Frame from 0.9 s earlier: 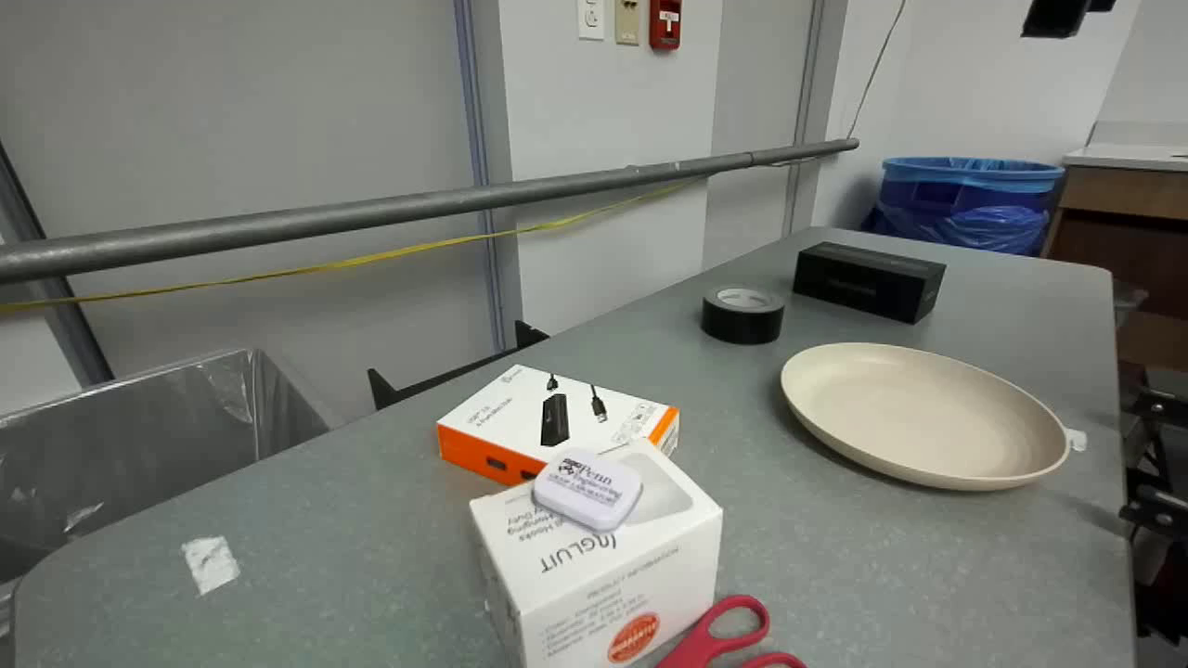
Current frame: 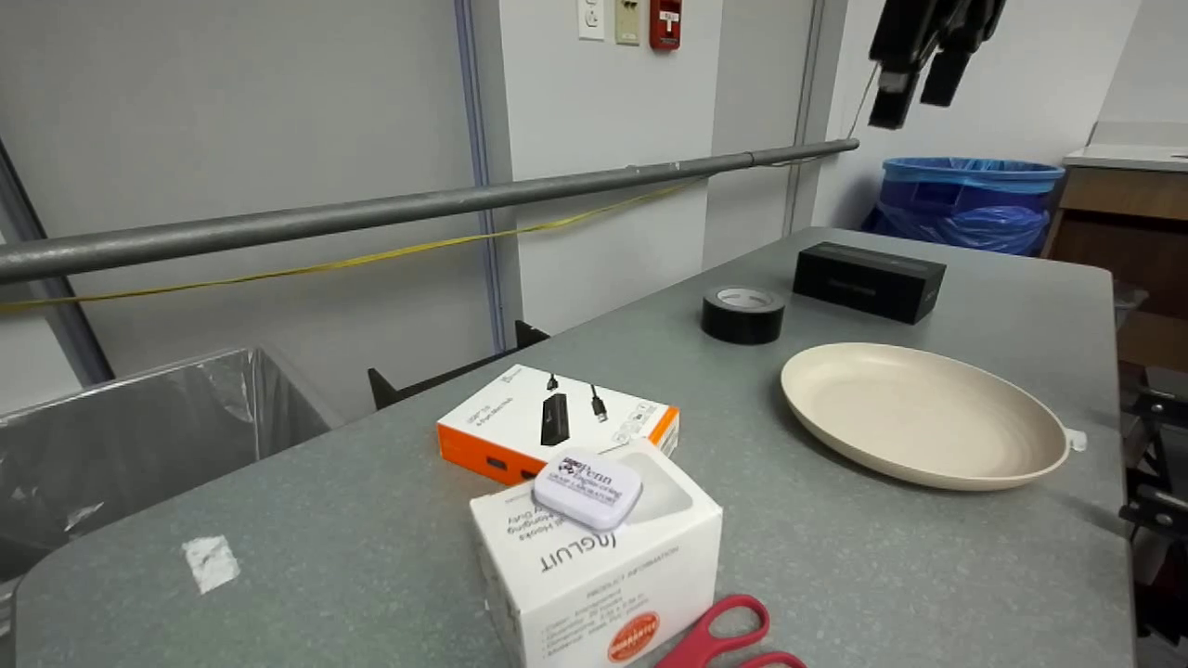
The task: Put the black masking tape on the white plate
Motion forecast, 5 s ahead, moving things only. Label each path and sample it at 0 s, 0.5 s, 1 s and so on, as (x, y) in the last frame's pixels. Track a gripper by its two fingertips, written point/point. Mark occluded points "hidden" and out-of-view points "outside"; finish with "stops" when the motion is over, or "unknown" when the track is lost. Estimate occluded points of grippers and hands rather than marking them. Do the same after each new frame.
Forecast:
black tape roll: (742, 315) (742, 315) (742, 315) (742, 315) (742, 315) (742, 315) (743, 315) (747, 315) (754, 313) (768, 302) (817, 324)
robot gripper: (885, 126)/(936, 104) (844, 157)/(898, 136) (800, 192)/(851, 174) (754, 231)/(801, 214) (711, 271)/(761, 252) (711, 295)/(760, 277) (711, 316)/(757, 300) (715, 323)/(741, 312) (723, 326)/(734, 319) (740, 318)/(750, 310) (799, 349)/(807, 334)

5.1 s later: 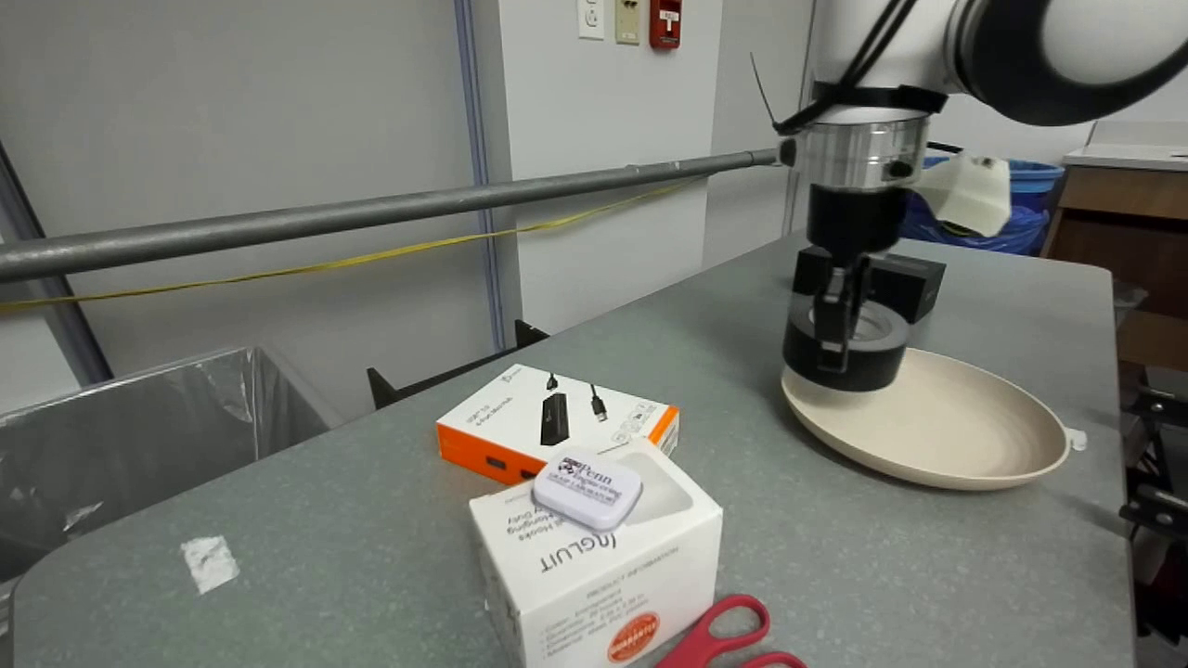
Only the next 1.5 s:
black tape roll: (845, 343) (891, 381) (884, 397) (884, 397)
robot gripper: (832, 373)/(839, 354) (886, 415)/(894, 392) (874, 427)/(882, 405) (863, 430)/(889, 388)

